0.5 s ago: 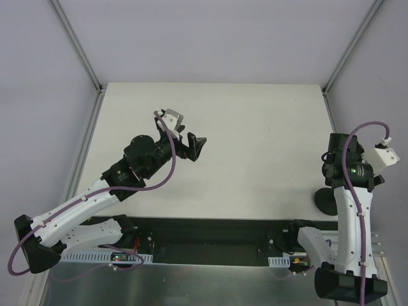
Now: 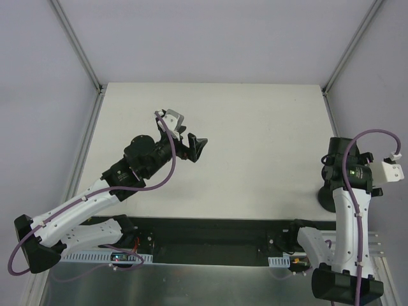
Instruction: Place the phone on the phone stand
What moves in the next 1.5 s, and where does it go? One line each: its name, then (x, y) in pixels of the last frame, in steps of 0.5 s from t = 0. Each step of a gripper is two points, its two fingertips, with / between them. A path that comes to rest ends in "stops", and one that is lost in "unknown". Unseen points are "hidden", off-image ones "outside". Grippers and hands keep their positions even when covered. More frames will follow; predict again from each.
robot's right gripper: (355, 172)/(361, 192) (354, 169)/(359, 189) (352, 166)/(360, 188) (354, 162)/(371, 186)

